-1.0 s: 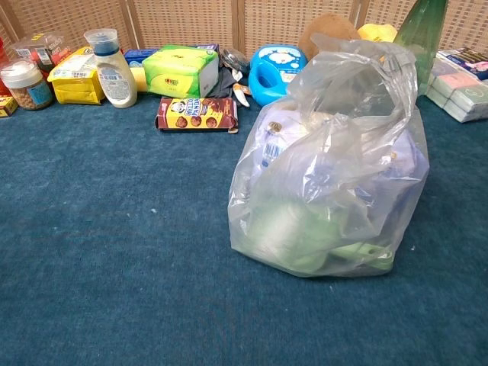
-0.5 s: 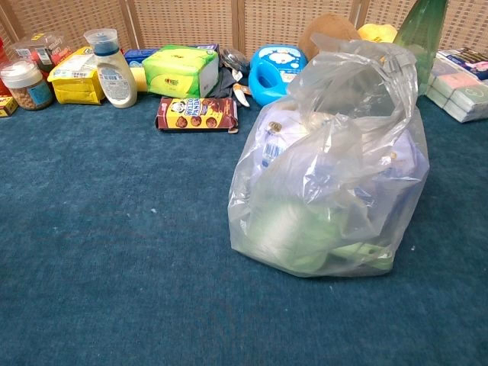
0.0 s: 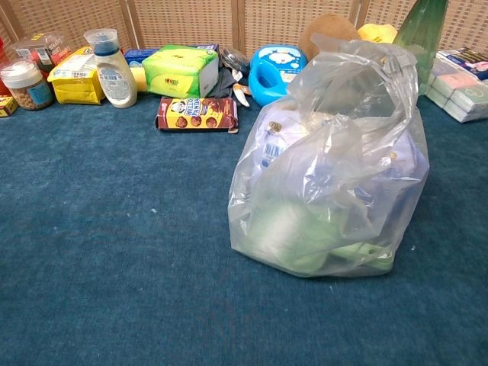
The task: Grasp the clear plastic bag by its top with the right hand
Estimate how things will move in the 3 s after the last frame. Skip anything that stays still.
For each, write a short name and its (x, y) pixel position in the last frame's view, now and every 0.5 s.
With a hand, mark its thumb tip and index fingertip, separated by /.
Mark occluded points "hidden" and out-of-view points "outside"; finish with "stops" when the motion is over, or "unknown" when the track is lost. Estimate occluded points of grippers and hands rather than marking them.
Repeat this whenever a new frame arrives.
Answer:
clear plastic bag with items inside: (330, 170) (330, 170) (330, 170) (327, 167) (330, 150) (350, 123) (371, 101)
right five-fingered robot hand: outside (434, 98)/(436, 114) (361, 55)/(338, 97) (305, 10)/(266, 44) outside outside outside

